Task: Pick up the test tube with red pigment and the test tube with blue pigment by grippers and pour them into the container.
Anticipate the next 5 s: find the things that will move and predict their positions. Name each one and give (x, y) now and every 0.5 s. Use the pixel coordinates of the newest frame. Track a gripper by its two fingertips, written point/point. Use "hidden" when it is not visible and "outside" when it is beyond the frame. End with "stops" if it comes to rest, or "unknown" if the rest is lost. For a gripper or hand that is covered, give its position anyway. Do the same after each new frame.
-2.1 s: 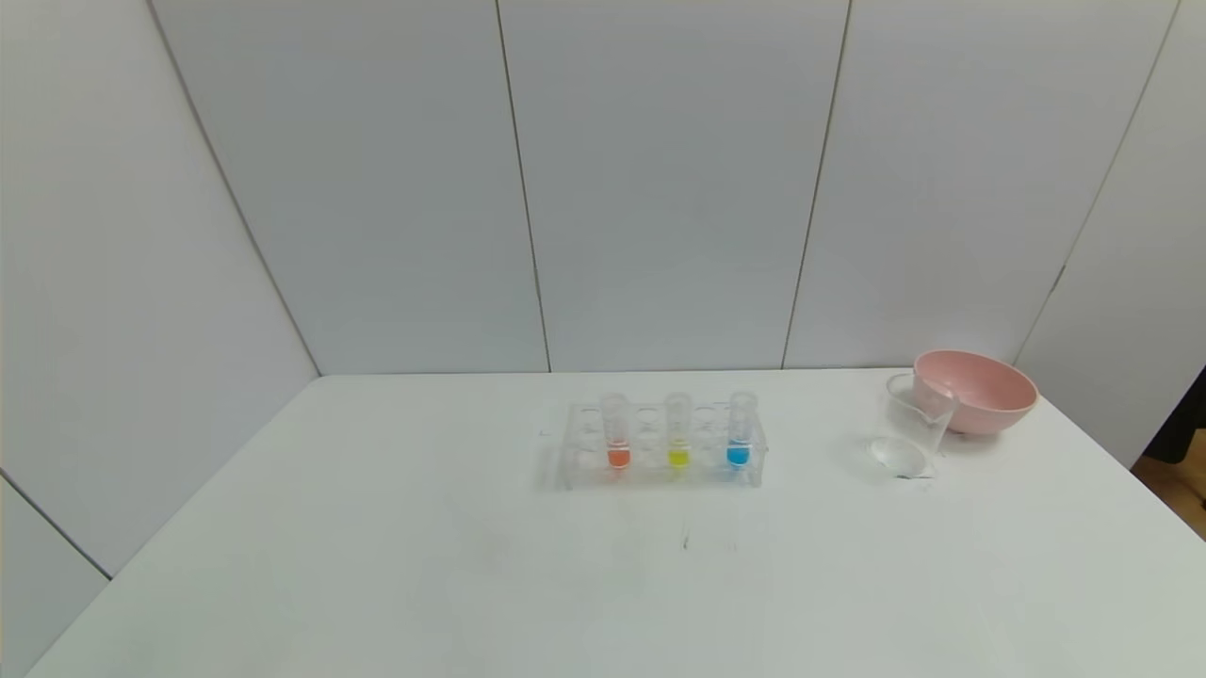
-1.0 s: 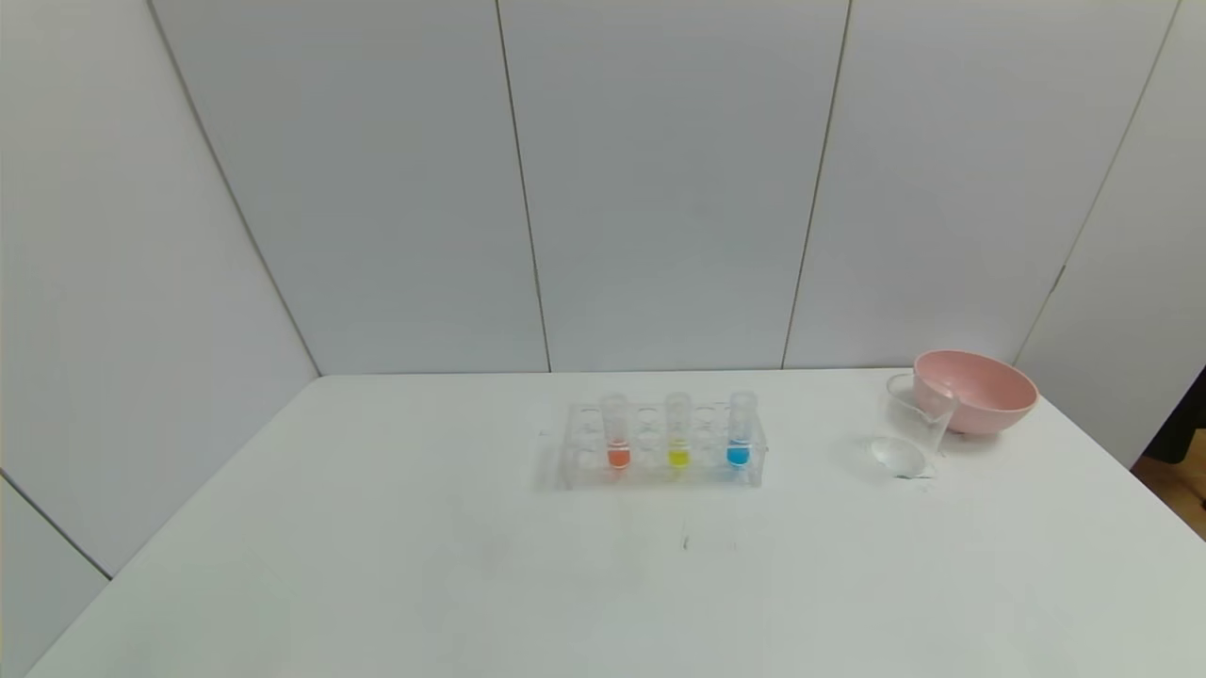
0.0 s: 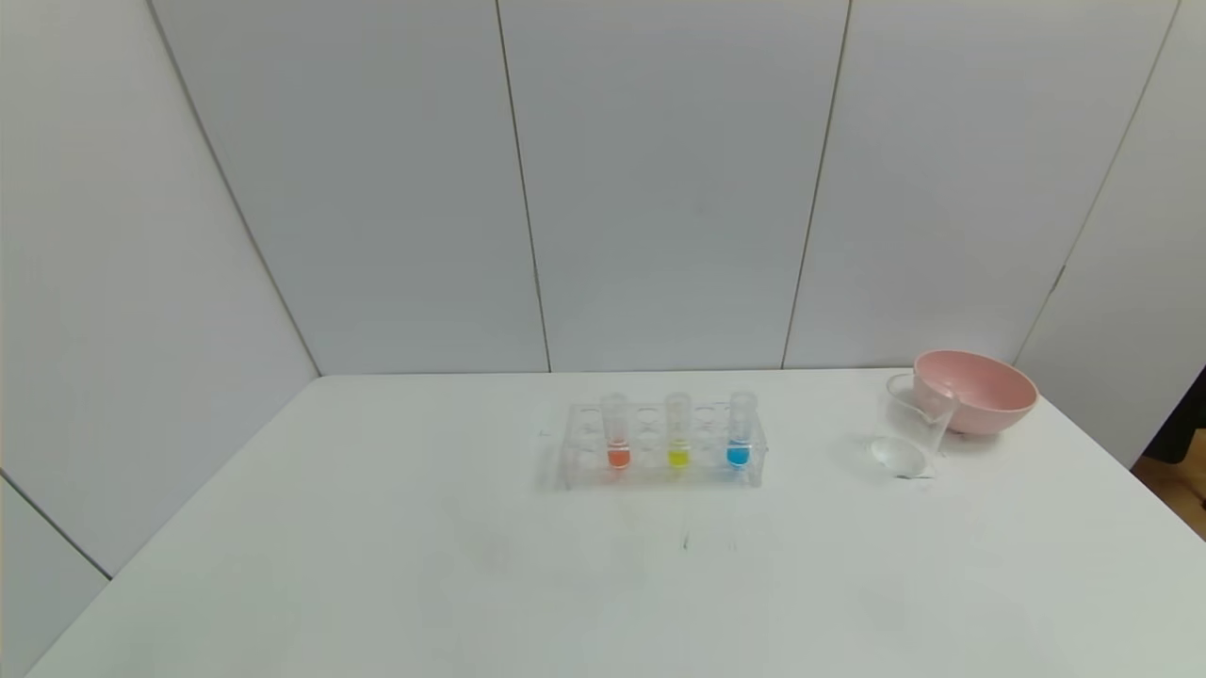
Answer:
robot's right gripper: outside outside (1051, 530)/(1152, 504) (862, 522)/(970, 496) (667, 502)/(776, 475) (582, 498)/(682, 473) (567, 467)/(657, 448) (566, 436)/(648, 421) (572, 420)/(650, 408) (571, 421)/(649, 408) (597, 417)/(625, 412)

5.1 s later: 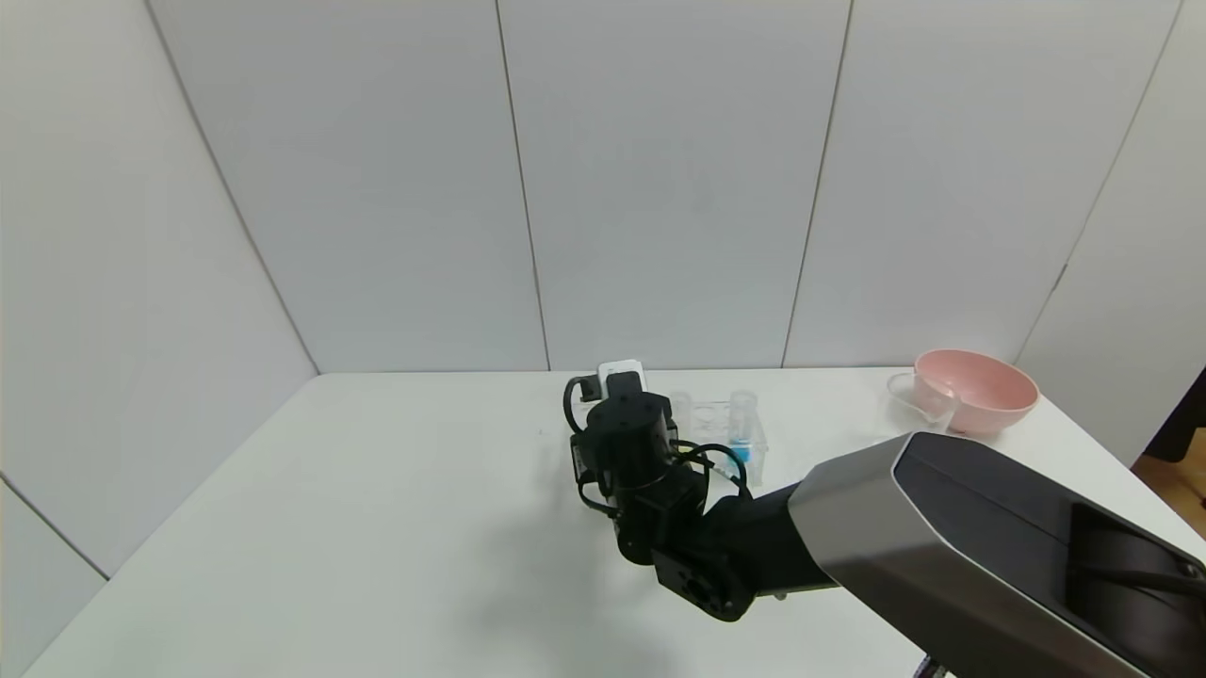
test tube with red pigment: hidden hidden hidden hidden hidden hidden (684, 431) (798, 395) (913, 358) (995, 335) (1012, 342)
robot's right gripper: (601, 416)/(622, 413) (600, 413)/(620, 410) (593, 389)/(616, 386) (591, 371)/(614, 367) (592, 370)/(615, 366) (602, 396)/(625, 390) (674, 419)/(695, 407) (833, 394)/(852, 382) (956, 364)/(973, 350) (981, 338)/(994, 321) (981, 349)/(991, 331)

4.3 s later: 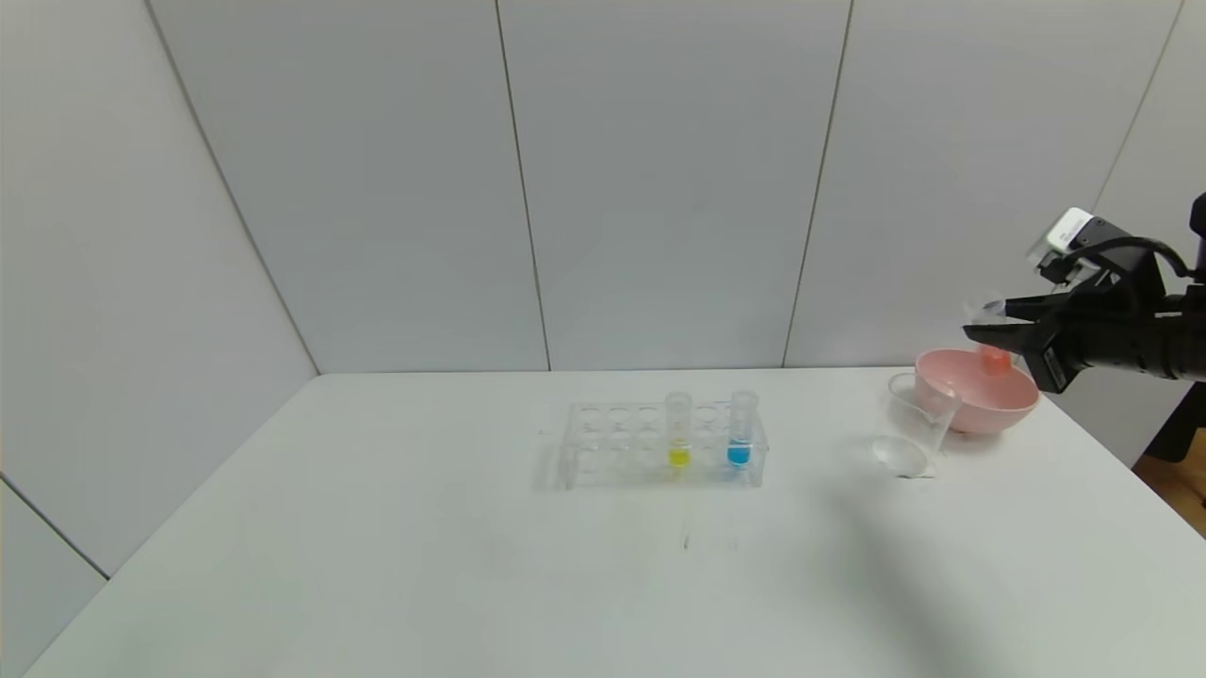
test tube with red pigment: (989, 333) (1007, 340) (1024, 346) (1025, 351) (1014, 356) (1007, 358) (1002, 359) (992, 356) (987, 353) (989, 349) (992, 344)
robot's right gripper: (974, 331)/(990, 314) (981, 348)/(992, 330) (1003, 355)/(1010, 335) (1021, 358)/(1024, 337) (996, 356)/(997, 335) (999, 356)/(999, 336) (994, 360)/(992, 339) (984, 357)/(981, 337) (983, 358)/(978, 337) (993, 356)/(987, 335) (993, 355)/(986, 334)

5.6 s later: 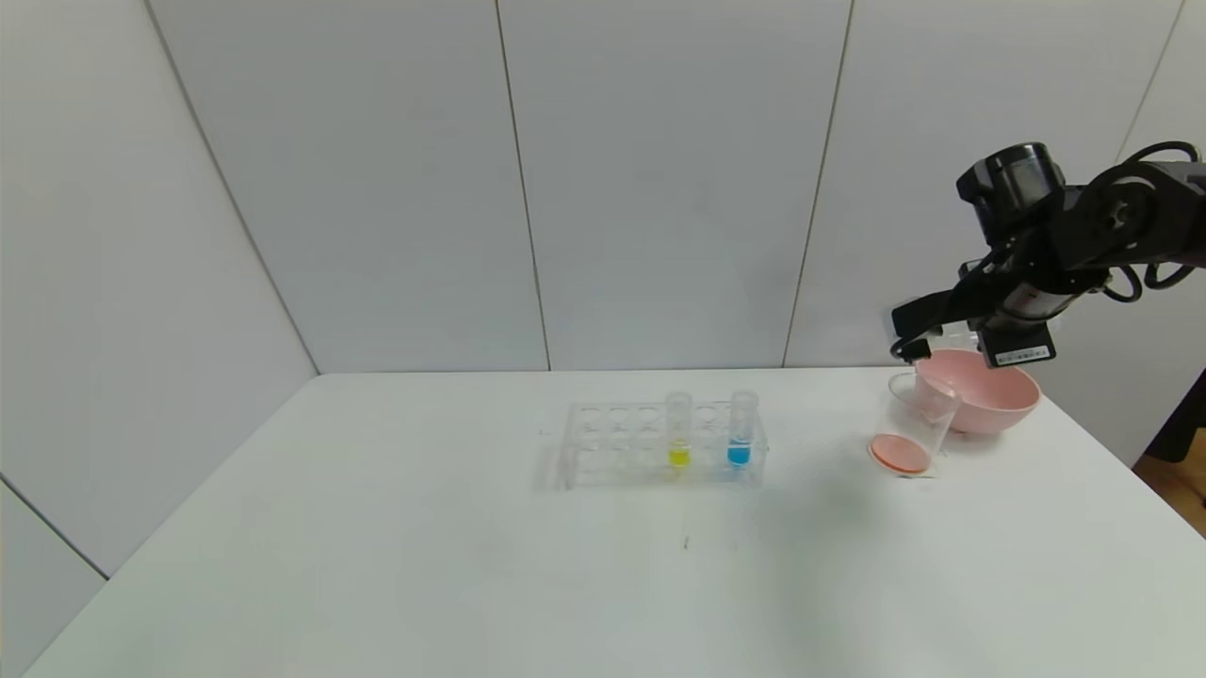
test tube with red pigment: (987, 331) (994, 326) (997, 324) (988, 296) (1001, 246) (1057, 197) (1072, 234) (1057, 284) (1011, 327) (994, 351) (976, 367)
robot's right gripper: (985, 344)/(978, 323) (996, 327)/(991, 305) (996, 324)/(990, 302) (981, 298)/(984, 276) (978, 243)/(994, 227) (1040, 172)/(1060, 169) (1108, 197)/(1130, 196) (1050, 267)/(1070, 265) (1006, 309)/(1023, 308) (993, 331)/(1009, 332) (981, 332)/(1018, 332)

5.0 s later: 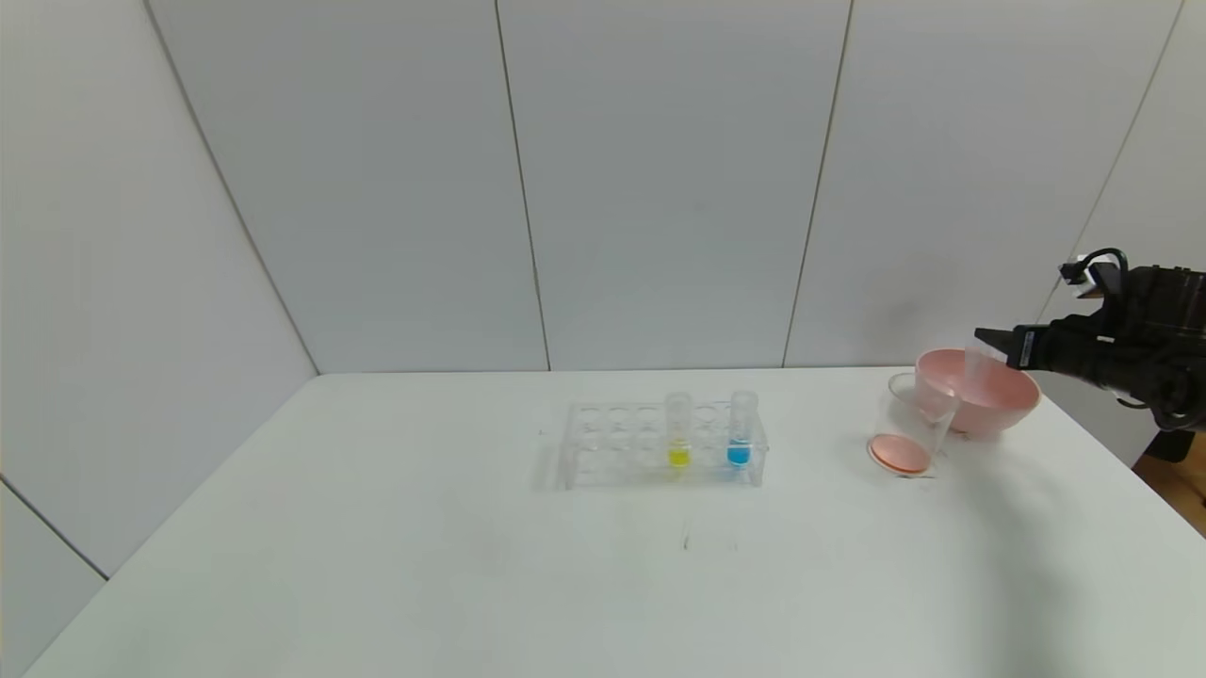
test tube with red pigment: (976, 367) (958, 388) stops
robot's right gripper: (981, 332)/(1018, 332) (977, 333)/(1031, 333) (979, 348)/(1044, 347) (945, 374)/(1028, 372) (840, 441)/(939, 434) (754, 435)/(849, 429) (722, 426)/(808, 423) (709, 415)/(789, 414) (710, 412)/(789, 410) (726, 410)/(774, 409) (738, 412)/(759, 411)

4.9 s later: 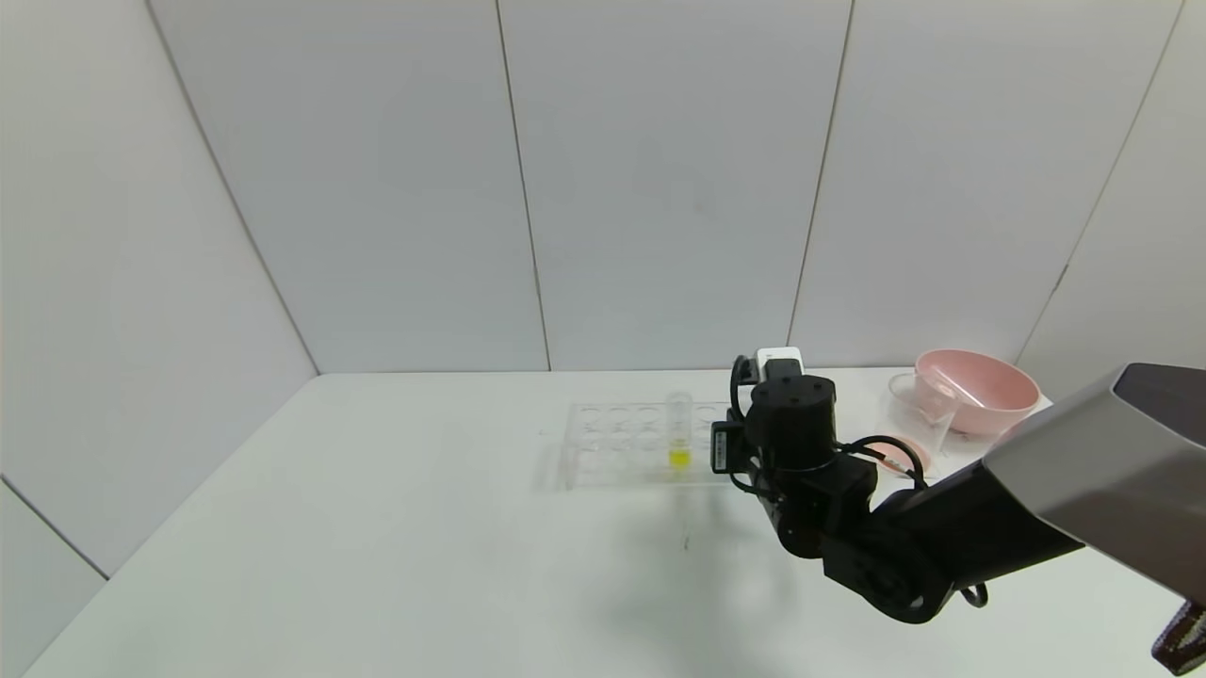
test tube with blue pigment: hidden hidden hidden hidden hidden hidden (935, 439) (1030, 434) (1045, 397) (1025, 388) (1012, 386)
robot's right gripper: (738, 411)/(759, 411) (741, 402)/(762, 400) (752, 364)/(775, 361) (756, 354)/(778, 352) (757, 358)/(781, 355) (789, 382)/(811, 377) (927, 416)/(943, 408) (1029, 420)/(1040, 406) (1036, 382)/(1045, 367) (1017, 374)/(1023, 358) (994, 378)/(999, 362)

